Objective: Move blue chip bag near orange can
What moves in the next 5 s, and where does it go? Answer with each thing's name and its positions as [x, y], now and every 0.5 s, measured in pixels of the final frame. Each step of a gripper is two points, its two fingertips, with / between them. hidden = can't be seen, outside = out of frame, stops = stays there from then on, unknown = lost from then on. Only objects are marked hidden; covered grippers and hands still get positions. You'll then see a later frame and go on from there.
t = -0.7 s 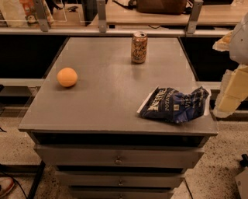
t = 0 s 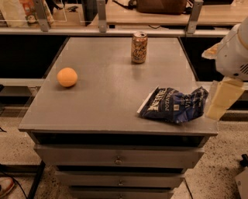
blue chip bag: [174, 105] [174, 105] [174, 105] [175, 105] [177, 106] [178, 105] [179, 104] [178, 102] [176, 93] [174, 82] [172, 73]
robot gripper with yellow fingers: [210, 119]/[203, 55] [197, 129]/[190, 67] [190, 135]/[184, 78] [189, 134]/[185, 83] [187, 124]/[185, 94] [188, 122]/[185, 97] [188, 120]/[185, 97] [188, 115]/[185, 94] [186, 101]/[184, 84] [183, 88]/[182, 73] [180, 79]/[180, 65]

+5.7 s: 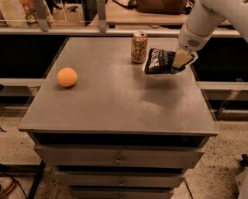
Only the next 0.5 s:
blue chip bag: [169, 61] [167, 70]

